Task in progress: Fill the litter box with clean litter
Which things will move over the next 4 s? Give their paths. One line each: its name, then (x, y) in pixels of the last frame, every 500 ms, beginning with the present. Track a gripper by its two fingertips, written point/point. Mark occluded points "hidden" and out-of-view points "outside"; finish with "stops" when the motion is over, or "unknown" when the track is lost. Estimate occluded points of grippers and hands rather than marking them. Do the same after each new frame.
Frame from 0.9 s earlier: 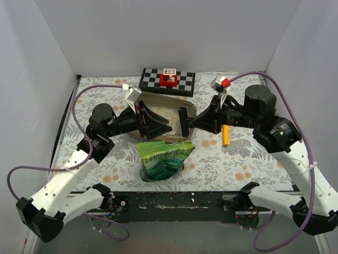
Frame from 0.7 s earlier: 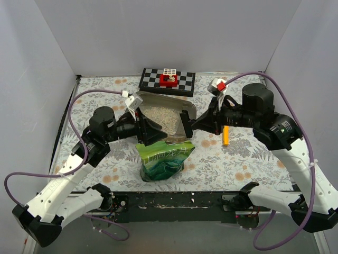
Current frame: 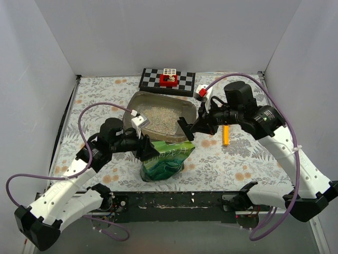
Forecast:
green litter bag: (164, 161) (164, 163) (164, 164) (164, 164) (164, 164) (162, 165) (159, 166) stops
black bag clip: (185, 129) (182, 133) (176, 141) (175, 145) (175, 148) (172, 152) (168, 152) stops
robot's left gripper: (154, 147)/(159, 153) (157, 157)/(159, 160) (159, 156)/(160, 157) (158, 155)/(159, 156) (157, 154)/(158, 155) (156, 154)/(157, 155) (153, 153)/(154, 154) (153, 152)/(154, 154) (146, 127)/(162, 140)
robot's right gripper: (191, 128)/(191, 128) (187, 131)/(187, 131) (180, 139)/(180, 139) (179, 142)/(179, 142) (178, 146)/(178, 146) (176, 152)/(176, 152) (173, 154)/(173, 148) (181, 151)/(186, 133) (190, 134)/(205, 120)

